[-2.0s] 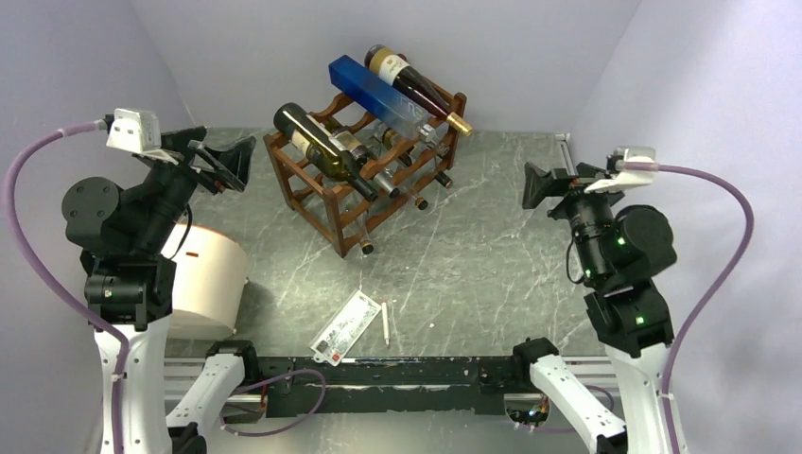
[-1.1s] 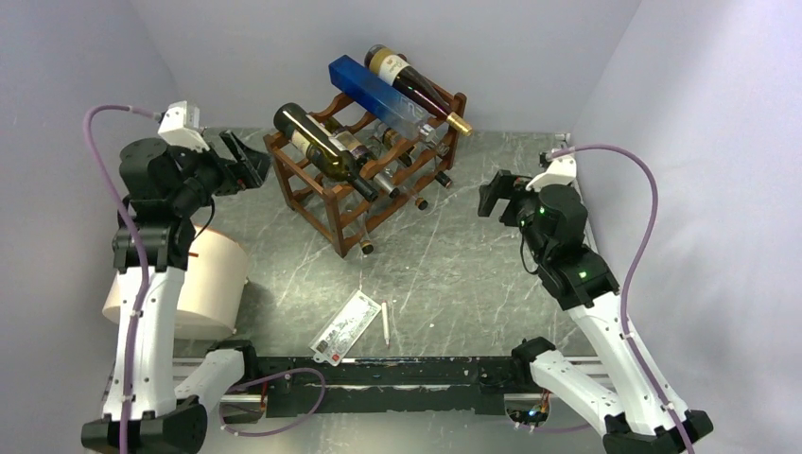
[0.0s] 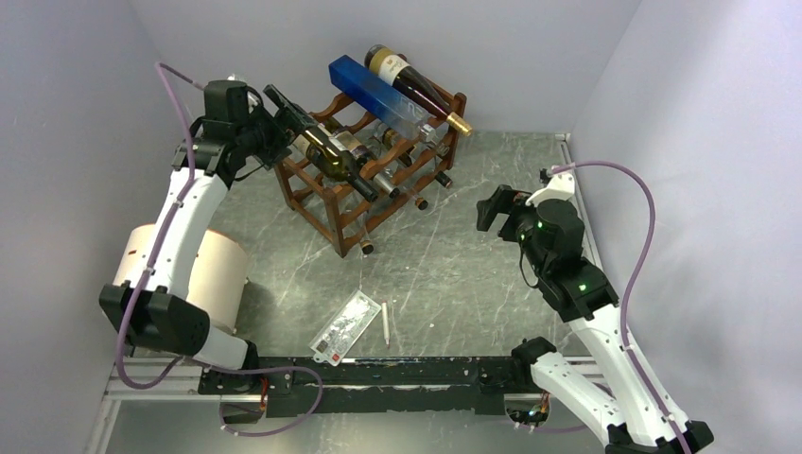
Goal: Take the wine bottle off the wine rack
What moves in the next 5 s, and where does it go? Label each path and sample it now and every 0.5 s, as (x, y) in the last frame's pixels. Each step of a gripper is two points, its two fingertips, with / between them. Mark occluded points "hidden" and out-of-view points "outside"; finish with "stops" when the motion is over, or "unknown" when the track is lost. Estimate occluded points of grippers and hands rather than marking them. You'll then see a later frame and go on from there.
green wine bottle with white label: (321, 148) (321, 148) (321, 148) (323, 151) (319, 143) (330, 133) (339, 165) (342, 177) (346, 174) (353, 167) (363, 157)
robot's left gripper: (293, 150)/(317, 124) (299, 152)/(322, 123) (303, 155)/(323, 124) (309, 154)/(325, 127) (298, 142)/(309, 114) (328, 121)/(328, 93) (353, 161)/(354, 138) (352, 170)/(354, 146) (351, 175)/(355, 151) (349, 180)/(354, 151) (338, 164)/(348, 141)
robot's right gripper: (481, 202)/(519, 208) (485, 203)/(524, 211) (490, 203)/(529, 212) (491, 205)/(530, 214) (485, 210)/(524, 215) (445, 210)/(478, 193) (383, 226)/(398, 179) (345, 240)/(345, 205) (328, 246)/(324, 230) (322, 226)/(322, 218) (334, 204)/(336, 194)

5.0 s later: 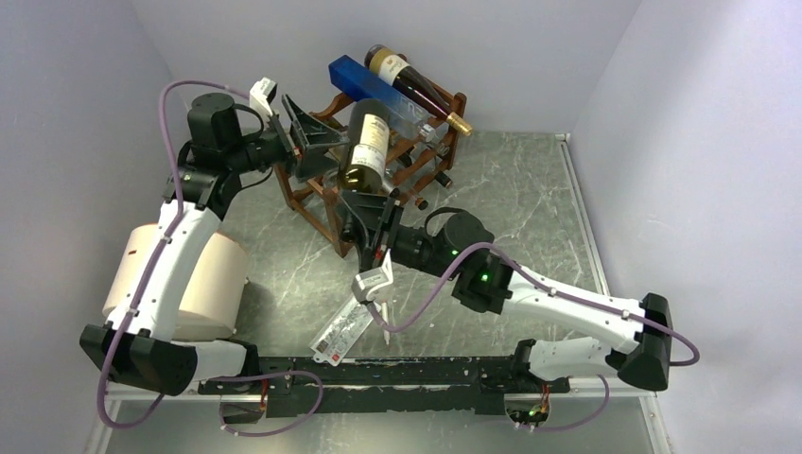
green wine bottle with white label: (363, 157) (465, 156) (496, 197) (523, 235) (542, 234) (561, 233) (578, 232) (579, 229) hidden hidden hidden
robot's left gripper: (337, 163)/(348, 141) (299, 159)/(319, 144) (261, 165)/(289, 155) (248, 169)/(281, 158) (256, 169)/(287, 158) (260, 167)/(291, 157) (271, 167)/(301, 157) (271, 165)/(301, 155) (272, 166)/(302, 157) (283, 170)/(310, 162) (323, 158)/(342, 147)
robot's right gripper: (335, 203)/(337, 194) (433, 141)/(444, 132) (521, 183)/(533, 184) (538, 198)/(549, 202) (540, 197)/(551, 200) (580, 201)/(590, 207) (617, 205)/(625, 213) (609, 196)/(619, 203) (600, 192)/(615, 202) (588, 180)/(625, 201) (526, 144)/(570, 150)

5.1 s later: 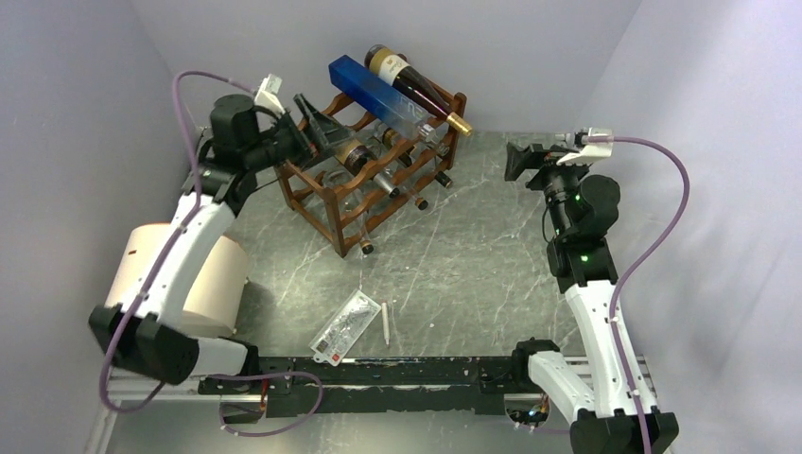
blue square bottle: (381, 100) (381, 100) (381, 100) (381, 100) (381, 97) (370, 97) (363, 125) (349, 174) (347, 193) (347, 197) (355, 194)
robot's left gripper: (336, 152)/(355, 135) (352, 121)/(367, 91) (371, 117)/(384, 89) (379, 108)/(389, 82) (379, 104)/(386, 83) (365, 100)/(369, 80) (360, 122)/(362, 101) (349, 180)/(350, 162) (348, 195)/(348, 175) (346, 199)/(347, 178) (346, 203)/(348, 182)
robot's right gripper: (511, 143)/(553, 145) (518, 150)/(560, 154) (516, 154)/(558, 159) (514, 155)/(556, 160) (510, 153)/(553, 157) (492, 158)/(534, 156) (431, 196)/(461, 161) (394, 222)/(404, 179) (355, 230)/(362, 194) (341, 225)/(348, 193) (335, 228)/(339, 208)

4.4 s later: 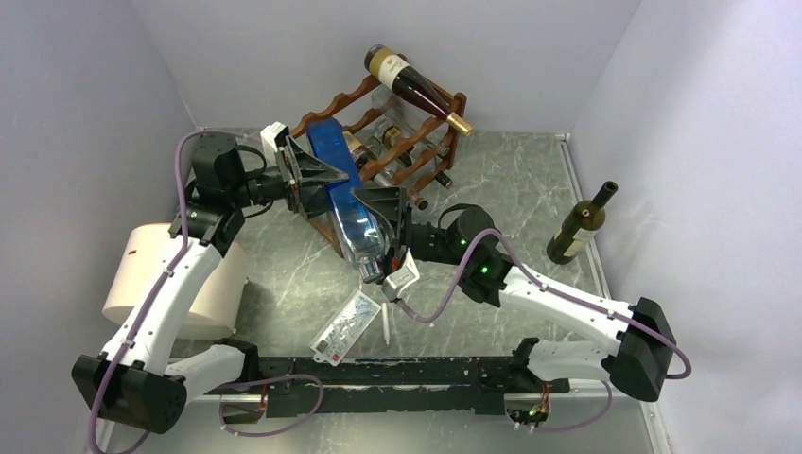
blue square bottle: (346, 197) (354, 194) (363, 191) (392, 180) (494, 162) (525, 216) (535, 229) stops
robot's left gripper: (346, 199)/(347, 177) (346, 203)/(348, 181) (338, 201)/(347, 176) (277, 184)/(298, 167) (251, 188)/(275, 170) (258, 193)/(283, 175) (267, 192)/(291, 174) (270, 191)/(294, 174) (270, 199)/(292, 183) (273, 200)/(297, 186) (282, 209)/(306, 196)
robot's right gripper: (342, 225)/(349, 193) (336, 227)/(340, 208) (336, 221)/(341, 200) (361, 190)/(372, 166) (487, 134)/(519, 128) (525, 185)/(550, 190) (539, 196)/(563, 205) (542, 198)/(566, 208) (540, 192)/(570, 204) (535, 173)/(576, 186) (518, 138)/(563, 143)

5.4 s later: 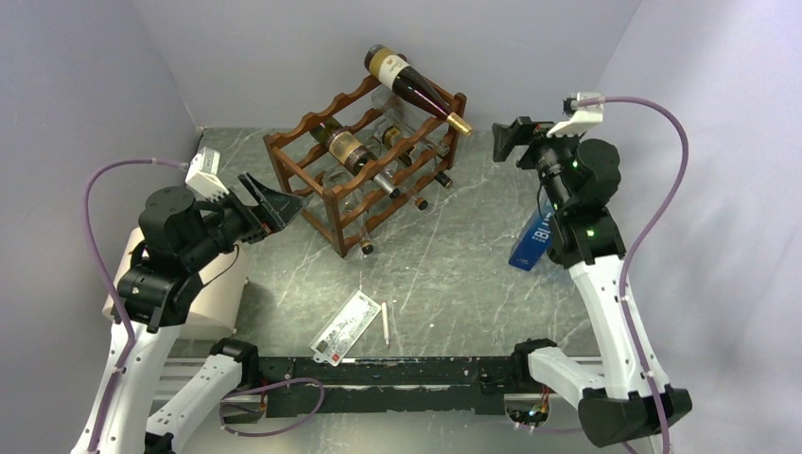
robot's right gripper: (496, 124)/(538, 123) (423, 124)/(463, 114) (404, 123)/(440, 104) (397, 102)/(428, 79) (411, 109)/(438, 85) (408, 112)/(433, 90) (411, 106)/(428, 91) (408, 105)/(426, 91) (404, 105)/(423, 91) (403, 104)/(422, 92) (397, 106)/(416, 95)

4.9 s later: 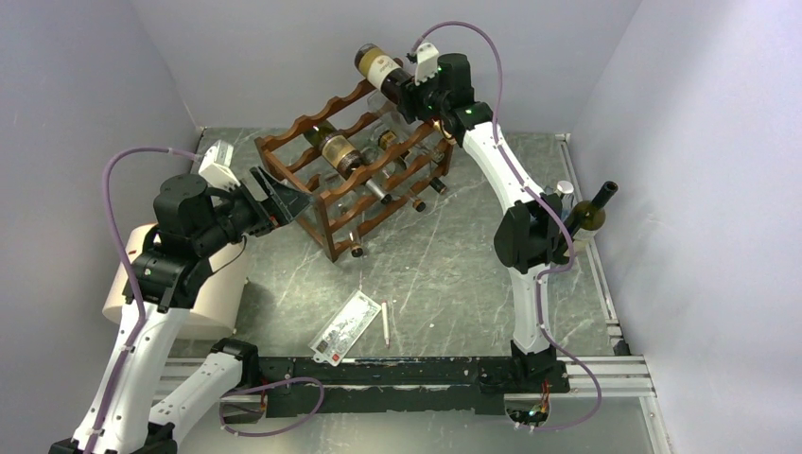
red wine bottle with gold foil: (399, 88) (396, 89) (394, 90) (388, 94) (388, 97) (386, 94) (384, 96) (380, 102) (374, 107) (368, 113) (361, 132)
robot's left gripper: (287, 208)/(313, 197) (288, 209)/(313, 198) (290, 210)/(315, 199) (293, 210)/(316, 199) (293, 209)/(317, 197) (302, 195)/(324, 181) (318, 156)/(334, 140) (343, 118)/(355, 97) (363, 117)/(377, 95) (372, 114)/(383, 94) (370, 127)/(382, 106)
robot's right gripper: (397, 106)/(417, 95) (397, 106)/(416, 95) (396, 106)/(415, 94) (387, 112)/(407, 103) (385, 111)/(405, 104) (384, 109)/(404, 105) (382, 106)/(402, 103) (375, 122)/(394, 119) (367, 124)/(387, 119) (362, 129)/(381, 122) (371, 115)/(400, 100)

